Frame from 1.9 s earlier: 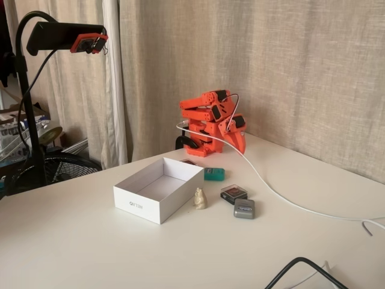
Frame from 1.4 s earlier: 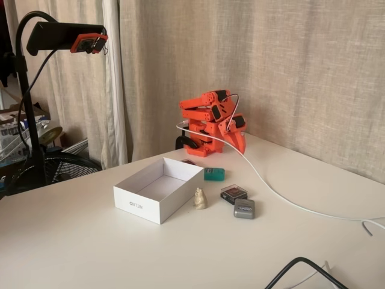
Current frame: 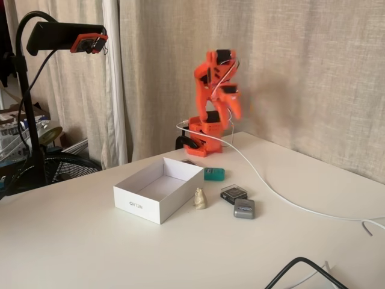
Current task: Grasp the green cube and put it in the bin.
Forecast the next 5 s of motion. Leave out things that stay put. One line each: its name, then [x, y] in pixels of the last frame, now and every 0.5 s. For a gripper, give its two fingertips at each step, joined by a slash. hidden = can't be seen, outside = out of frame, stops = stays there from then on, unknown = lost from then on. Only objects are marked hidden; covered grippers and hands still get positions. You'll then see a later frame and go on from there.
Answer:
gripper: [229, 127]/[243, 125] [219, 142]/[225, 147] [229, 161]/[241, 172] [233, 158]/[250, 168] [233, 160]/[247, 164] [217, 164]/[223, 174] [225, 164]/[237, 175] [233, 161]/[251, 171] [237, 162]/[255, 168] [238, 162]/[248, 168] [233, 161]/[232, 173]

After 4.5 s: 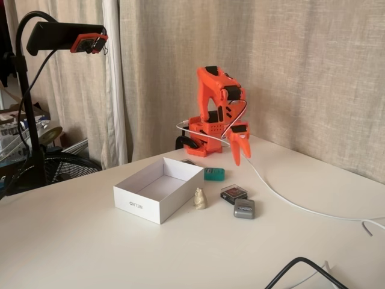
teal green plastic case: [214, 174] [214, 174] [214, 174] [214, 174] [214, 174] [214, 174] [214, 173] [214, 171] [212, 167] [204, 157] [174, 159]
gripper: [238, 162]/[248, 168] [233, 161]/[232, 173] [229, 159]/[228, 177] [228, 160]/[226, 178] [218, 165]/[210, 185] [216, 168]/[209, 186] [216, 170]/[212, 179] [216, 171]/[214, 179] [218, 170]/[216, 177] [220, 163]/[220, 164] [166, 165]/[156, 163]

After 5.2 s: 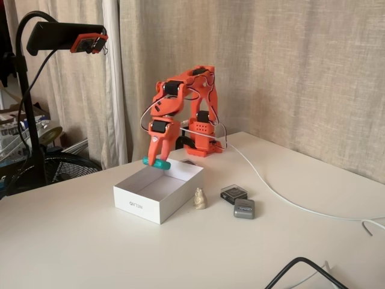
teal green plastic case: [156, 163] [149, 182] [144, 194] stops
gripper: [162, 167]/[152, 167] [166, 157]/[138, 159] [196, 148]/[182, 161] [248, 127]/[276, 116] [245, 136]/[272, 121] [241, 145]/[267, 131] [244, 152]/[261, 143] [245, 153]/[245, 153] stops

